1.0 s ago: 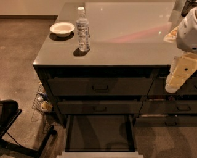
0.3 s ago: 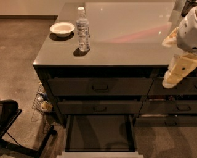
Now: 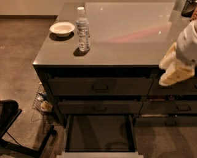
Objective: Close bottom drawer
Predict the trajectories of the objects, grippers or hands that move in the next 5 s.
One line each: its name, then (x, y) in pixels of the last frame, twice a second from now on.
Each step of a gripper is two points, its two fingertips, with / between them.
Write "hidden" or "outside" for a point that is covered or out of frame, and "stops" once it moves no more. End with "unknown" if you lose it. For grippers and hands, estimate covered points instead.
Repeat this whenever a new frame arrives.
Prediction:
white robot gripper with yellow fingers: (160, 66)/(161, 83) (166, 86)/(166, 93) (170, 96)/(170, 99) (170, 100)/(170, 103) (161, 114)/(161, 117) (154, 129)/(154, 132) (149, 138)/(149, 139) (147, 140)/(147, 142) (145, 145)/(145, 147) (146, 155)/(146, 156) outside

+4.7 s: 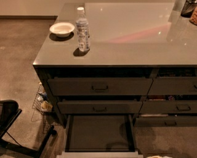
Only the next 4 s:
dark gray drawer with handle: (100, 139) (100, 139) (100, 139) (100, 136) (100, 129) (100, 127) (100, 123) (99, 119) (99, 119)
white robot gripper with yellow fingers: (147, 157)/(147, 157) outside outside outside (126, 157)/(126, 157) (115, 150)/(115, 152) (110, 147)/(110, 148) (110, 142)/(110, 144) (115, 133)/(116, 135)

